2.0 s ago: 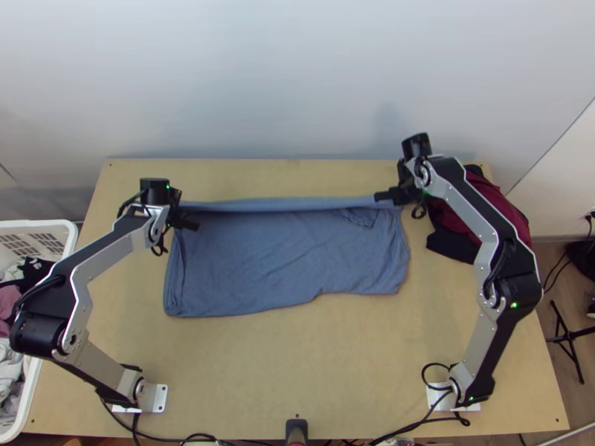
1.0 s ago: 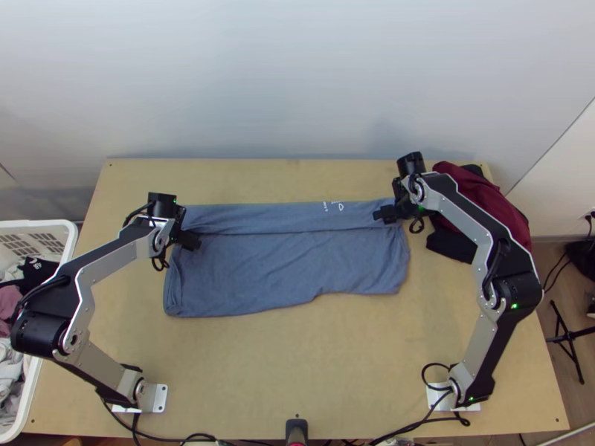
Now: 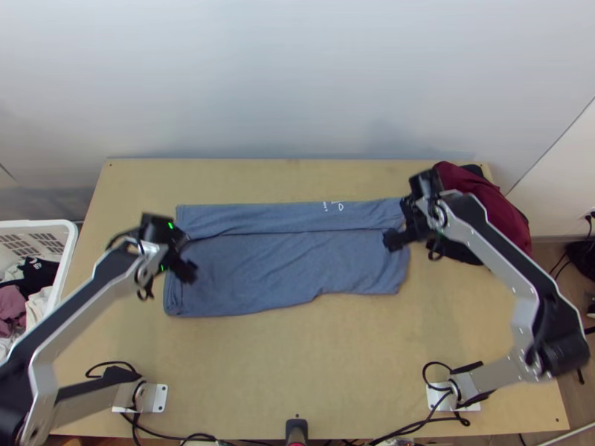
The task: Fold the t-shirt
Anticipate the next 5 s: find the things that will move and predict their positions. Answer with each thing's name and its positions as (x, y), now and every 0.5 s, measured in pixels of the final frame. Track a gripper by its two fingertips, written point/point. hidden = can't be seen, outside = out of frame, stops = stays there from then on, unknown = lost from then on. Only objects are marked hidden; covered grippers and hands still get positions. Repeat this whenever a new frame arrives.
robot's left gripper: (163, 243)/(188, 263) (175, 274)/(192, 303) (175, 288)/(187, 316) (172, 288)/(184, 314) (176, 283)/(187, 307) (179, 289)/(188, 306) (185, 296)/(185, 296) (177, 292)/(177, 292) (166, 300)/(166, 300) (160, 283)/(160, 283) (167, 247)/(167, 247)
robot's right gripper: (389, 244)/(420, 232) (388, 285)/(415, 269) (386, 293)/(410, 277) (380, 297)/(403, 280) (379, 288)/(394, 277) (384, 286)/(389, 282) (386, 287)/(387, 286) (390, 280)/(390, 279) (398, 285)/(399, 284) (399, 272)/(399, 271) (385, 238)/(386, 238)

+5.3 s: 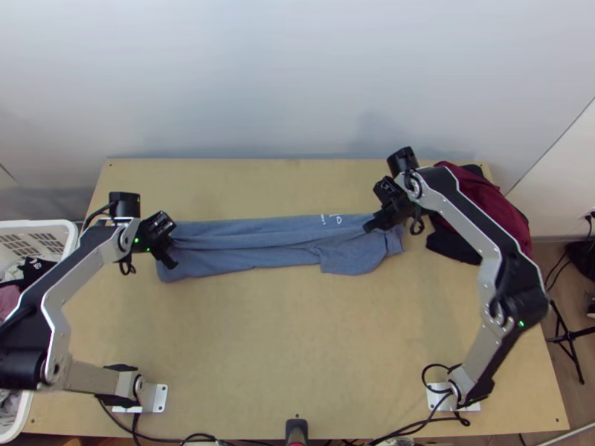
robot's left gripper: (170, 241)/(170, 241) (171, 228)/(175, 234) (145, 213)/(168, 233) (134, 222)/(159, 236) (143, 234)/(167, 240) (155, 250)/(176, 252) (158, 255)/(178, 255) (166, 253)/(186, 252) (181, 253)/(200, 251) (193, 251)/(201, 250) (202, 239)/(202, 239)
robot's right gripper: (377, 227)/(378, 226) (373, 223)/(374, 222) (367, 219)/(386, 210) (378, 212)/(389, 208) (374, 213)/(375, 213) (364, 222)/(364, 222) (360, 233)/(360, 233) stops

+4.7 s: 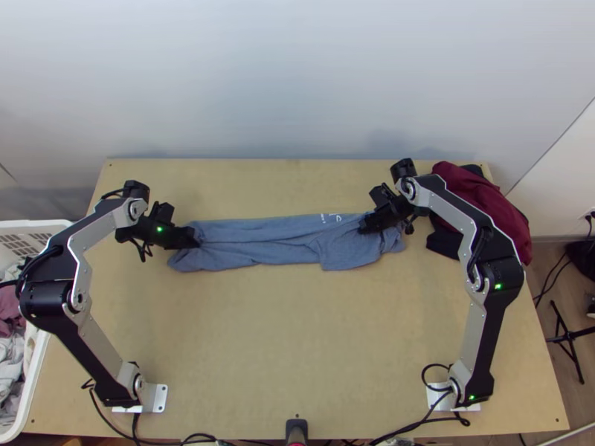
blue t-shirt: (286, 242) (286, 240) (272, 239) (254, 240) (282, 235) (304, 235) (313, 236) (316, 237) (319, 237) stops
robot's left gripper: (198, 249)/(199, 248) (201, 233)/(202, 233) (178, 239)/(179, 239) (160, 233)/(161, 233) (230, 202)/(231, 202) (308, 209)/(309, 210) (339, 225)/(348, 230) (350, 212)/(372, 227) (290, 217)/(301, 222) (270, 230)/(270, 230) (267, 235)/(267, 235)
robot's right gripper: (359, 237)/(359, 237) (360, 232)/(360, 232) (362, 222)/(362, 222) (374, 217)/(374, 217) (388, 219)/(388, 219) (408, 227)/(408, 227) (415, 232)/(415, 232) (413, 227)/(413, 227) (394, 219)/(394, 219) (347, 217)/(347, 217) (337, 233)/(337, 233)

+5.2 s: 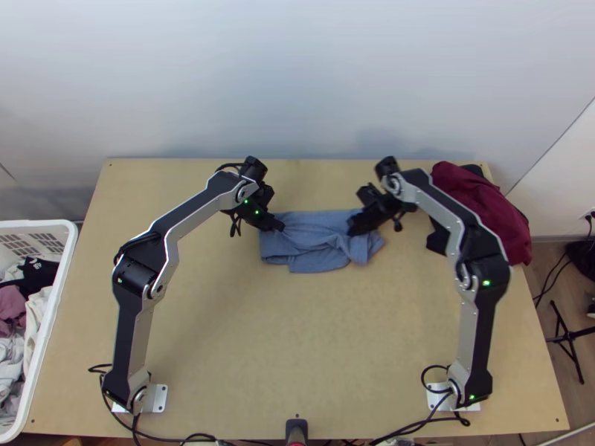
blue t-shirt: (321, 240) (319, 239) (318, 239) (317, 240) (315, 240) (306, 241) (293, 242) (318, 203) (370, 155) (424, 142) (470, 151)
robot's left gripper: (267, 236)/(267, 236) (267, 237)/(267, 237) (259, 216)/(280, 229) (227, 201)/(252, 214) (193, 213)/(221, 224) (168, 218)/(198, 227) (151, 232)/(182, 239) (147, 246)/(177, 252) (147, 257)/(177, 265) (148, 275)/(177, 284) (151, 274)/(180, 283)
robot's right gripper: (348, 237)/(348, 237) (382, 233)/(382, 233) (376, 230)/(394, 229) (366, 224)/(383, 226) (351, 234)/(368, 236) (325, 244)/(341, 242) (319, 240)/(321, 240) (324, 194)/(327, 193) (369, 147)/(371, 147) (425, 131)/(428, 132) (474, 135)/(477, 137)

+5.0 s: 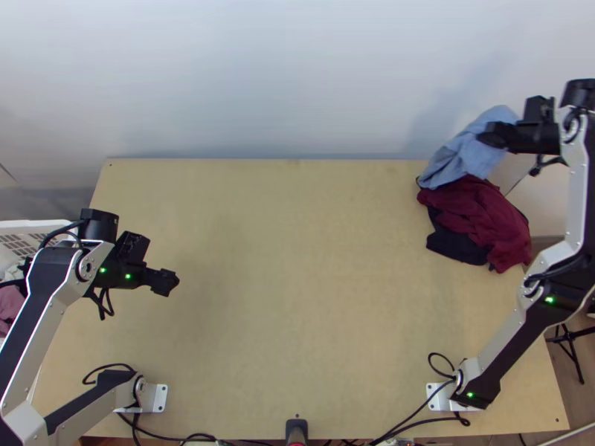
blue t-shirt: (470, 151) (475, 185) (480, 209) (483, 215) stops
robot's left gripper: (151, 274)/(180, 283) (152, 275)/(181, 283) (154, 276)/(182, 287) (153, 276)/(182, 287) (141, 278)/(173, 288) (99, 281)/(138, 286) (77, 290)/(120, 286) (81, 282)/(124, 279) (90, 270)/(133, 270) (104, 266)/(144, 265) (112, 270)/(149, 269)
robot's right gripper: (474, 135)/(477, 137) (493, 183)/(496, 184) (499, 238)/(509, 243) (517, 236)/(545, 250) (578, 227)/outside (538, 214)/(579, 225) (478, 223)/(521, 224) (459, 235)/(502, 233) (433, 246)/(474, 238) (419, 263)/(459, 253) (416, 273)/(455, 262)

